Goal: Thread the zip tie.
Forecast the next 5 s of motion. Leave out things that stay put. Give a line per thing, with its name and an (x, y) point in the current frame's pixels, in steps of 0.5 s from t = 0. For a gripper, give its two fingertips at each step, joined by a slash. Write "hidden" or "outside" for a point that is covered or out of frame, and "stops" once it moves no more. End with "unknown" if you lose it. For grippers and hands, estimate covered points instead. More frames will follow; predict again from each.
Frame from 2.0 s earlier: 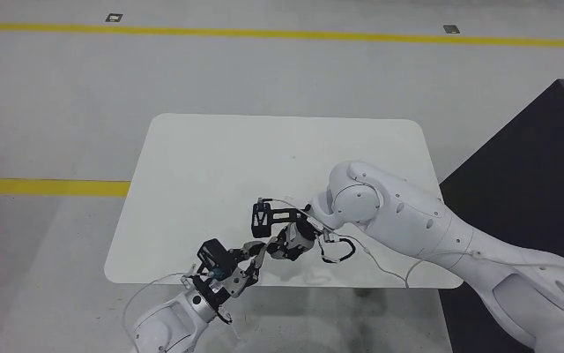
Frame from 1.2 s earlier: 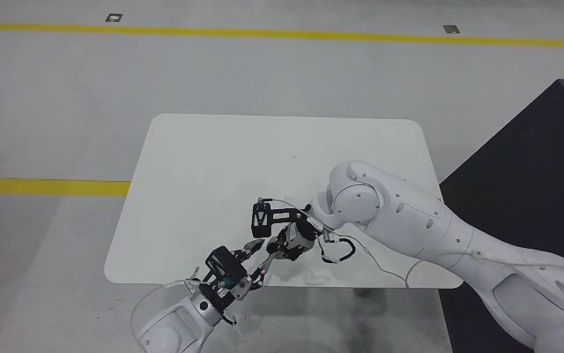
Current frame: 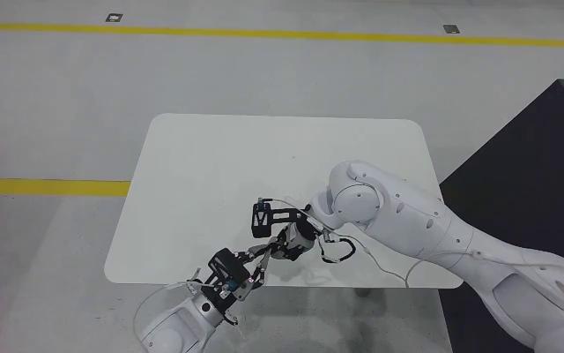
robot's left gripper: (271, 246)/(272, 247) (265, 241)/(266, 242) (261, 242)/(261, 243) (259, 241)/(260, 241) (262, 243)/(263, 244) (265, 246)/(266, 247) (264, 245)/(265, 246) (262, 244)/(263, 245) (262, 244)/(263, 245) (262, 244)/(263, 245) (247, 233)/(266, 251)
robot's right gripper: (273, 258)/(273, 257) (276, 280)/(277, 233) (277, 281)/(277, 231) (281, 282)/(275, 234) (277, 261)/(275, 243) (272, 264)/(270, 249) (268, 261)/(267, 256) (268, 260)/(267, 253) (268, 260)/(268, 253) (269, 257)/(269, 257) (273, 250)/(273, 249)

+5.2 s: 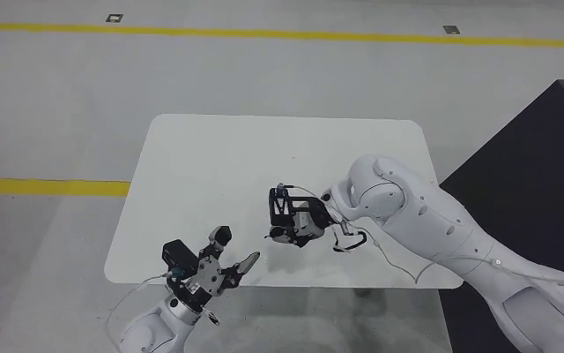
black zip tie: (277, 237) (265, 251) (263, 269) (280, 294) (307, 287) (315, 252) (324, 216) (325, 218) (323, 244) (286, 236) (324, 184)
robot's right gripper: (274, 241)/(274, 240) (266, 252)/(265, 251) (262, 260)/(262, 259) (266, 297)/(266, 296) (323, 276)/(323, 275) (292, 277)/(292, 276) (318, 245)/(318, 245) (313, 208)/(313, 207) (320, 254)/(321, 253) (269, 235)/(270, 234) (314, 189)/(314, 188)

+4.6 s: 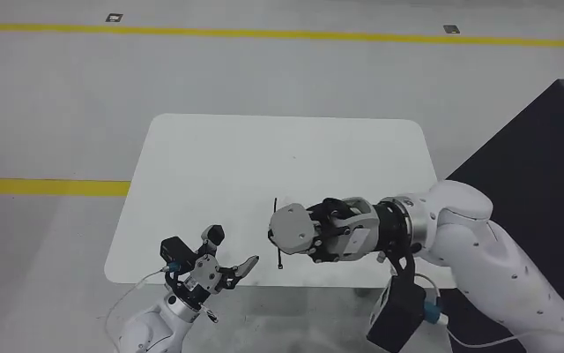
black zip tie: (276, 234) (337, 171) (364, 166) (375, 164) stops
robot's left gripper: (218, 225)/(260, 261) (218, 225)/(260, 261) (218, 225)/(260, 261) (230, 219)/(274, 260) (273, 198)/(315, 237) (290, 191)/(323, 237) (291, 186)/(325, 229) (298, 189)/(324, 219) (292, 202)/(305, 217) (289, 207)/(302, 222) (289, 208)/(300, 221)
robot's right gripper: (267, 236)/(268, 235) (332, 174)/(333, 173) (371, 161)/(371, 160) stops

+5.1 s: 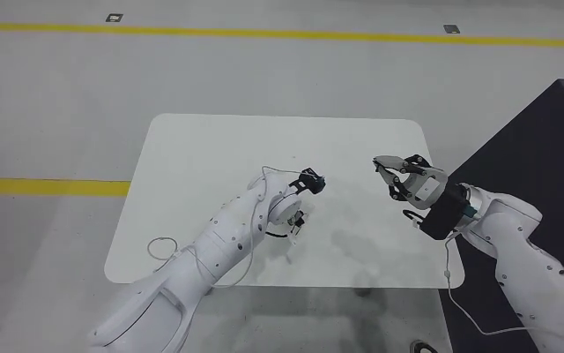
robot's left gripper: (290, 209)/(301, 222) (292, 213)/(300, 222) (295, 219)/(296, 220) (301, 216)/(302, 216) (289, 216)/(295, 222) (291, 216)/(296, 222) (294, 220)/(294, 220) (300, 215)/(300, 215) (290, 217)/(295, 223) (292, 221)/(296, 226) (295, 217)/(301, 224)

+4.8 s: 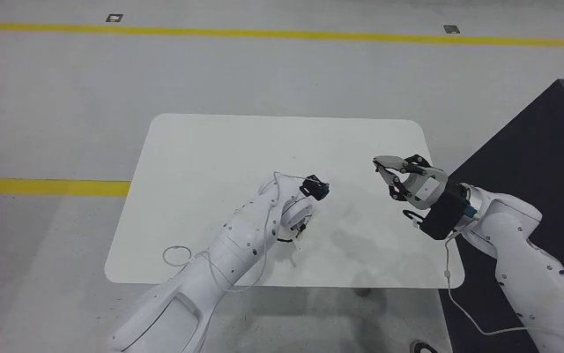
robot's left gripper: (293, 219)/(298, 226) (292, 214)/(299, 222) (290, 215)/(297, 222) (293, 219)/(297, 223) (299, 220)/(300, 221) (292, 222)/(294, 225) (293, 224)/(300, 232) (294, 225)/(298, 230) (300, 223)/(300, 223) (300, 220)/(300, 221) (301, 201)/(301, 202)

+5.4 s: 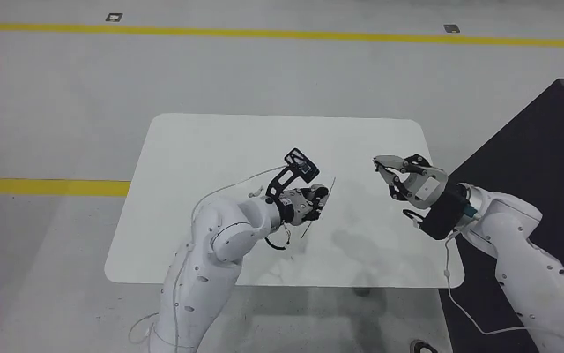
black zip tie: (375, 164) (375, 164) (405, 154) (399, 154) (389, 166) (378, 177) (368, 187) stops
black zip tie: (328, 196) (327, 198) (308, 206) (324, 226) (333, 226) (342, 226) (350, 226) stops
robot's left gripper: (329, 197)/(329, 197) (329, 197)/(329, 198) (311, 206)/(311, 207) (327, 227)/(327, 227) (338, 211)/(338, 210) (344, 211)/(344, 210) (352, 223)/(351, 223) stops
robot's right gripper: (371, 161)/(371, 160) (371, 161)/(371, 160) (401, 151)/(402, 150) (395, 152)/(395, 151) (375, 173)/(375, 173) (367, 182)/(367, 181) (361, 189)/(361, 189) stops

